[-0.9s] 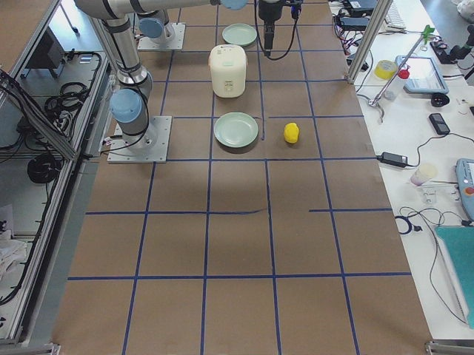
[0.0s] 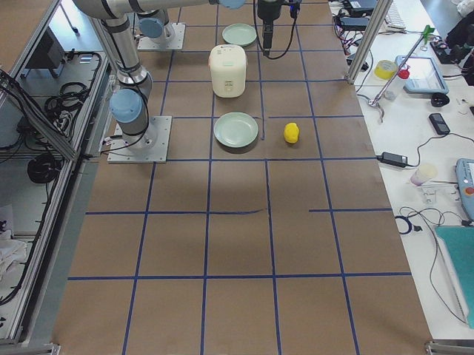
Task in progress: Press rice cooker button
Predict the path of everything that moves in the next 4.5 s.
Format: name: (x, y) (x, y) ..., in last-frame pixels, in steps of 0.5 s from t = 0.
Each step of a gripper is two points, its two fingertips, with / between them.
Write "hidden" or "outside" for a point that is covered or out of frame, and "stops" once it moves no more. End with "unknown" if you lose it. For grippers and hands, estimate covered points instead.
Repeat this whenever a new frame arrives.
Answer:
cream rice cooker: (228, 70) (228, 70) (228, 70) (228, 70) (228, 70) (228, 70) (228, 70) (228, 66) (227, 58) (227, 56)
black robot gripper: (267, 56)/(267, 55) (264, 57)/(264, 55) (260, 56)/(260, 54) (251, 52)/(251, 50) (241, 51)/(241, 50) (232, 60)/(232, 59) (228, 64)/(228, 63) (237, 61)/(237, 59) (253, 55)/(253, 53) (263, 56)/(263, 54)

